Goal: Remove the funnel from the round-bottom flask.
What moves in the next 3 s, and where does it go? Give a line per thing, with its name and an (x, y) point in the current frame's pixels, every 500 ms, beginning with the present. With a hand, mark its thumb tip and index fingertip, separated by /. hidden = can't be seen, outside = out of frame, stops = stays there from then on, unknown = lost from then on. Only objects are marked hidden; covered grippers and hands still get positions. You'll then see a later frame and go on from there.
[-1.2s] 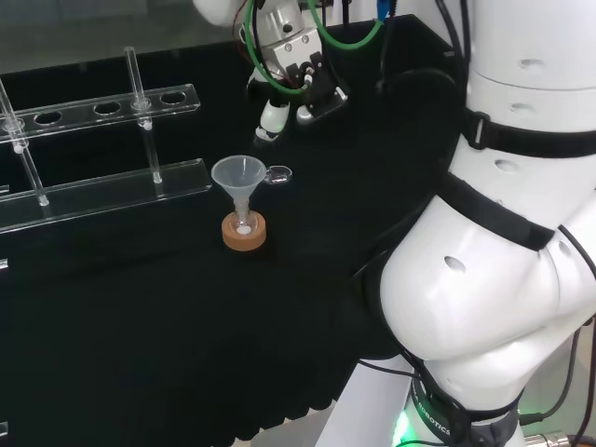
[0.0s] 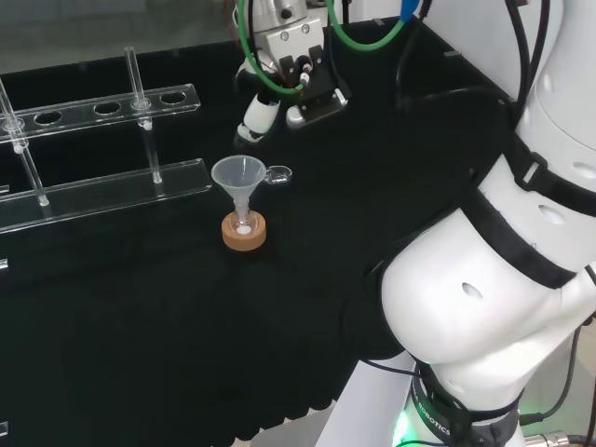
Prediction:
translucent plastic funnel: (239, 181) (239, 181) (239, 181) (239, 181) (239, 181) (232, 174) (229, 160)
robot hand: (240, 145)/(292, 121) (225, 166)/(279, 136) (218, 183)/(272, 152) (220, 198)/(270, 170) (223, 211)/(267, 185) (216, 199)/(258, 183) (212, 181)/(253, 168)

